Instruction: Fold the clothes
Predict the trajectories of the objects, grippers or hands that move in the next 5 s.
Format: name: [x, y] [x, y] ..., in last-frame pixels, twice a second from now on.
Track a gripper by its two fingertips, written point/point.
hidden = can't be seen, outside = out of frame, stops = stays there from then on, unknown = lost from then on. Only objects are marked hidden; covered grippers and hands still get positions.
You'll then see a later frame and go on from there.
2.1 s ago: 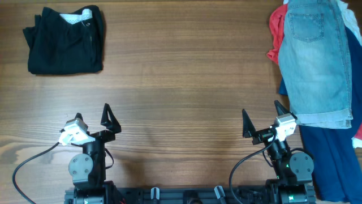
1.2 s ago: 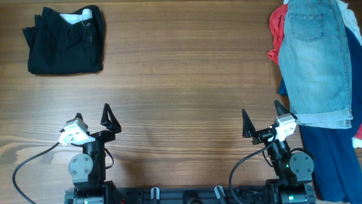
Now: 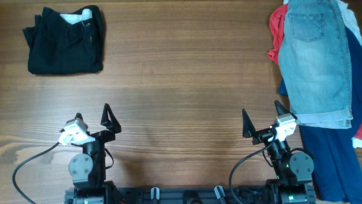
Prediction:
robot's left gripper: [81, 113]/[106, 104] [81, 113]/[106, 105] [79, 106]/[107, 100] [75, 76]/[104, 67] [89, 76]/[117, 66] [121, 65]/[148, 60] [162, 71]/[188, 74] [164, 71]/[190, 74] [166, 71]/[192, 74] stops
robot's right gripper: [244, 110]/[274, 101] [246, 109]/[277, 101] [252, 99]/[286, 90] [248, 49]/[282, 36] [238, 17]/[267, 9] [271, 6]/[302, 5] [316, 18]/[342, 25] [323, 31]/[341, 41] [326, 38]/[340, 45] [332, 43]/[338, 46] [335, 38]/[335, 38]

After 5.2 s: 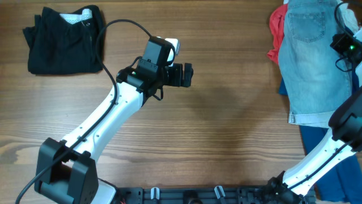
light blue denim shorts: [317, 61] [306, 58] [303, 57] [303, 57] [303, 57] [300, 58] [278, 65] [235, 78] [199, 90] [193, 93] [193, 93]
robot's left gripper: [167, 68]/[193, 71] [148, 60]/[174, 59] [113, 62]/[137, 54] [111, 65]/[135, 53] [108, 67]/[131, 54] [106, 67]/[129, 54] [73, 75]/[95, 58] [70, 77]/[92, 60] [50, 84]/[70, 64] [80, 70]/[100, 55] [123, 65]/[148, 60]
robot's right gripper: [334, 36]/[334, 36] [248, 24]/[248, 24] [182, 43]/[189, 41] [237, 37]/[260, 27] [242, 49]/[259, 38] [249, 52]/[249, 51] [193, 46]/[193, 46] [147, 78]/[147, 78] [128, 111]/[131, 104] [184, 37]/[207, 25] [199, 36]/[217, 26]

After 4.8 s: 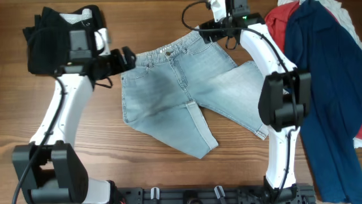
light blue denim shorts: [193, 93] [192, 92] [189, 84] [184, 73] [184, 75] [184, 75] [184, 73] [185, 67] stops
robot's left gripper: [113, 65]/[137, 57] [124, 65]/[149, 60] [122, 65]/[147, 60] [119, 63]/[144, 59] [117, 62]/[143, 58] [116, 66]/[142, 62] [116, 67]/[142, 62] [116, 58]/[142, 54] [93, 72]/[117, 65] [104, 82]/[119, 72] [108, 76]/[116, 70]
robot's right gripper: [200, 33]/[220, 23] [196, 41]/[207, 34] [181, 16]/[181, 16] [157, 7]/outside [197, 48]/[221, 47] [205, 62]/[229, 64] [205, 46]/[228, 47] [204, 34]/[227, 33] [199, 20]/[224, 14] stops

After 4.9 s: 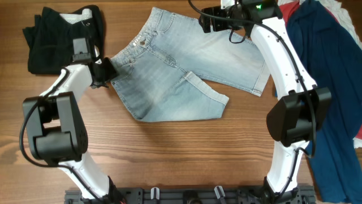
light blue denim shorts: [184, 67] [184, 69] [166, 86] [159, 90] [156, 91] [156, 91] [156, 91] [156, 93] [157, 97] [159, 105] [159, 104]
robot's left gripper: [107, 77]/[117, 71] [113, 82]/[113, 81] [91, 106]/[91, 106] [75, 119]/[95, 99] [57, 96]/[78, 73] [53, 95]/[75, 71] [54, 97]/[76, 73] [54, 97]/[76, 73] [49, 95]/[72, 72] [48, 94]/[72, 72] [51, 93]/[74, 71]
robot's right gripper: [200, 21]/[225, 16] [200, 22]/[225, 17] [200, 27]/[225, 22] [198, 49]/[221, 44] [160, 91]/[185, 83] [160, 92]/[180, 80] [160, 104]/[168, 93] [183, 111]/[183, 111] [190, 145]/[190, 145] [181, 119]/[203, 114] [210, 82]/[233, 81]

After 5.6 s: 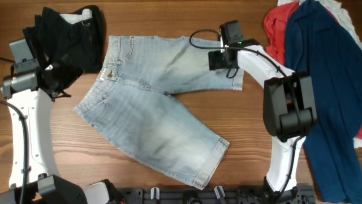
light blue denim shorts: [159, 104] [171, 97] [180, 92] [180, 92] [180, 92] [181, 91] [183, 89] stops
robot's left gripper: [56, 89]/[78, 68] [77, 77]/[101, 60] [84, 80]/[108, 66] [84, 83]/[108, 69] [84, 83]/[108, 69] [84, 83]/[109, 69] [85, 84]/[109, 70] [87, 104]/[112, 89] [102, 118]/[114, 102] [110, 108]/[112, 105] [112, 105]/[112, 105]
robot's right gripper: [213, 63]/[234, 61] [227, 40]/[246, 39] [224, 56]/[248, 59] [219, 106]/[242, 109] [220, 131]/[240, 134] [231, 137]/[231, 137] [258, 88]/[258, 88] [252, 96]/[266, 101] [236, 116]/[250, 123] [232, 122]/[242, 127] [237, 158]/[245, 163]

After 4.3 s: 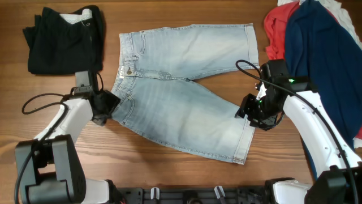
light blue denim shorts: [184, 89] [186, 88] [186, 88] [186, 88] [185, 86] [183, 79] [180, 71] stops
robot's left gripper: [107, 116]/[117, 102] [112, 106]/[112, 106] [112, 105]/[112, 105] [112, 105]/[112, 105] [113, 107]/[113, 107] [107, 101]/[107, 101] [108, 108]/[108, 108] [111, 94]/[111, 94] [96, 90]/[109, 73] [97, 91]/[115, 74] [106, 95]/[125, 79]
robot's right gripper: [237, 116]/[250, 124] [232, 142]/[239, 145] [228, 157]/[249, 170] [224, 157]/[242, 168] [235, 146]/[236, 147] [266, 92]/[267, 93] [263, 52]/[264, 53] [243, 39]/[244, 39] [234, 28]/[252, 30] [230, 42]/[251, 45] [235, 51]/[253, 50]

